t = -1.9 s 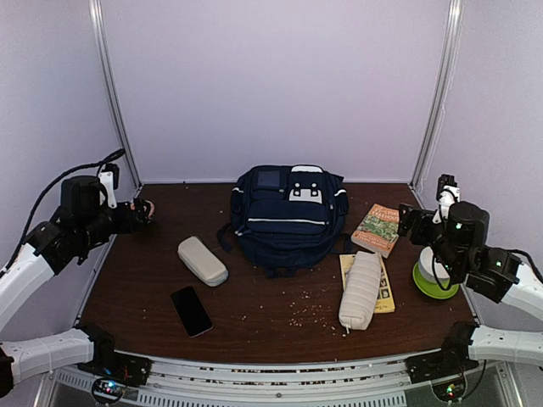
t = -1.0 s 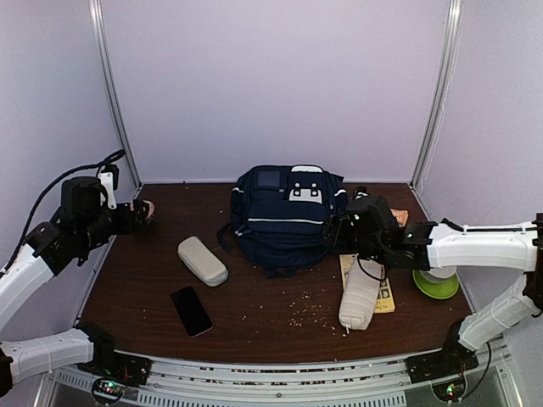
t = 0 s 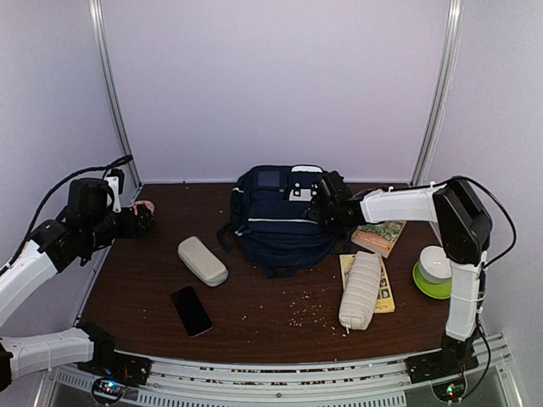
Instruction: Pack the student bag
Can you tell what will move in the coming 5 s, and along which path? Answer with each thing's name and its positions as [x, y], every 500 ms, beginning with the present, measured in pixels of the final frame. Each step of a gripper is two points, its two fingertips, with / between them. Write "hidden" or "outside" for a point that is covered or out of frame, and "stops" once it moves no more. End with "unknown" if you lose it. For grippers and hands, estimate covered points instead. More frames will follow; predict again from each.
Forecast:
navy blue backpack: [288, 217] [285, 217] [278, 220] [271, 228] [264, 237] [264, 237] [264, 237] [264, 237] [264, 237] [262, 237] [260, 234]
left gripper: [151, 212]/[157, 229] [153, 213]/[158, 230] [153, 213]/[158, 230] [176, 218]/[179, 232] [200, 224]/[201, 234] [208, 209]/[209, 219] [220, 210]/[218, 222] [221, 211]/[218, 223] [223, 215]/[220, 224] [219, 214]/[217, 218] [213, 206]/[212, 209]
right gripper: [311, 211]/[309, 223] [311, 218]/[311, 223] [307, 216]/[306, 221] [305, 222]/[305, 227] [304, 229]/[304, 233] [297, 216]/[298, 227] [306, 251]/[307, 264] [309, 258]/[310, 270] [313, 257]/[314, 269] [313, 255]/[314, 267] [309, 255]/[309, 264]

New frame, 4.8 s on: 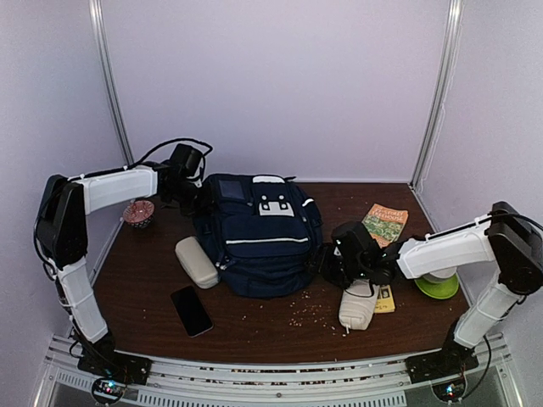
navy blue backpack: [260, 235] [260, 232] [263, 227] [267, 227] stops
left gripper: [212, 205]/[210, 209] [216, 207]/[214, 210] [221, 208]/[220, 212] [226, 207]/[226, 216] [233, 226]/[233, 236] [235, 245]/[233, 255] [234, 247]/[232, 256] [238, 245]/[236, 254] [243, 242]/[241, 253] [240, 242]/[238, 252] [237, 241]/[235, 251]
right gripper: [308, 259]/[309, 268] [310, 249]/[311, 255] [311, 234]/[312, 239] [310, 218]/[311, 227] [291, 226]/[292, 238] [270, 246]/[271, 258] [266, 254]/[268, 264] [268, 252]/[270, 263] [272, 249]/[273, 260] [284, 246]/[286, 257] [296, 243]/[298, 254]

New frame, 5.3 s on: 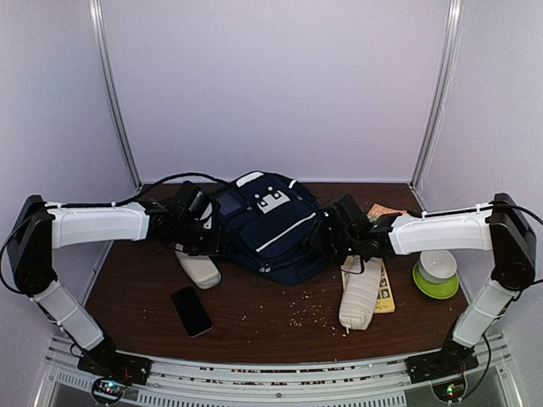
left gripper: [235, 241]/[233, 251] [234, 239]/[232, 250] [236, 233]/[235, 244] [250, 228]/[248, 239] [267, 239]/[265, 248] [271, 244]/[269, 250] [270, 242]/[268, 250] [270, 240]/[267, 251] [272, 240]/[268, 252] [281, 244]/[277, 254] [279, 253]/[276, 259]
right gripper: [305, 241]/[306, 252] [301, 249]/[303, 258] [302, 240]/[303, 244] [304, 227]/[305, 231] [305, 232]/[306, 236] [305, 232]/[306, 236] [305, 234]/[306, 238] stops

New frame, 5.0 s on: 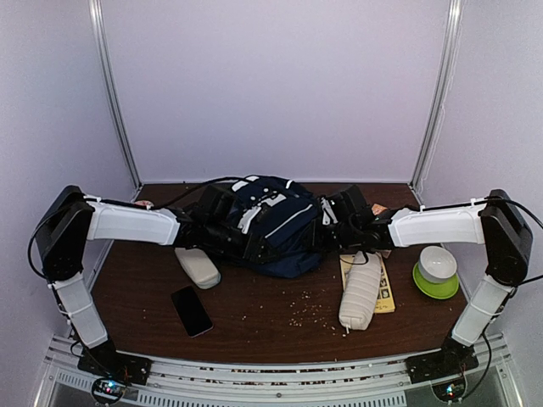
left gripper: [279, 254]/[276, 259] [273, 261]/[270, 266] [262, 260]/[258, 268] [242, 249]/[240, 259] [222, 238]/[221, 248] [213, 234]/[213, 243] [222, 240]/[221, 250] [231, 245]/[229, 256] [233, 237]/[232, 248] [239, 215]/[238, 226] [237, 227]/[235, 238]
right gripper: [305, 237]/[306, 242] [302, 234]/[304, 242] [300, 242]/[302, 253] [303, 252]/[305, 263] [308, 253]/[310, 264] [311, 253]/[313, 263] [309, 250]/[312, 260] [308, 249]/[310, 257] [307, 243]/[308, 247] [306, 221]/[307, 225] [306, 214]/[307, 221]

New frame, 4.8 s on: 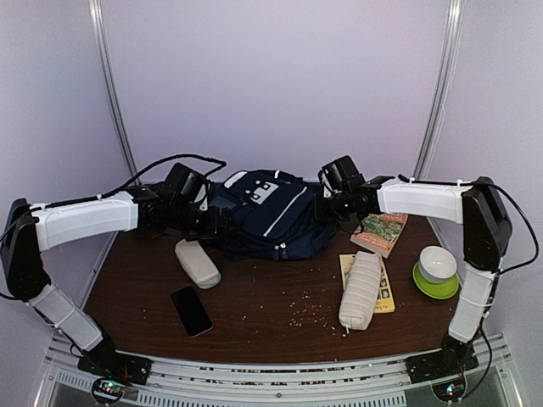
left gripper: [239, 222]/[238, 233] [234, 234]/[232, 245] [231, 244]/[229, 255] [230, 246]/[229, 257] [230, 247]/[228, 257] [238, 247]/[236, 257] [242, 245]/[240, 254] [244, 245]/[243, 252] stops
right gripper: [311, 210]/[312, 215] [298, 220]/[300, 230] [287, 250]/[288, 261] [283, 259]/[285, 269] [281, 261]/[283, 268] [281, 262]/[283, 267] [281, 259]/[283, 267] [280, 257]/[282, 266] [281, 259]/[282, 267] stops

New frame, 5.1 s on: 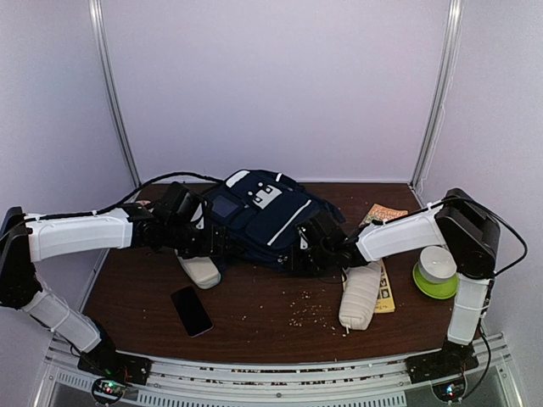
left gripper: [244, 247]/[243, 250] [244, 247]/[243, 250] [244, 247]/[243, 250] [244, 247]/[243, 250] [244, 247]/[243, 250] [244, 247]/[243, 250] [244, 247]/[243, 250] [244, 246]/[242, 250] [241, 242]/[239, 251] [260, 244]/[255, 256] [275, 247]/[267, 259]
right gripper: [283, 261]/[284, 266] [283, 261]/[285, 267] [283, 261]/[285, 268] [281, 261]/[283, 268] [280, 262]/[282, 269] [282, 262]/[284, 269] [282, 262]/[283, 269] [283, 262]/[284, 266] [295, 261]/[296, 266] stops

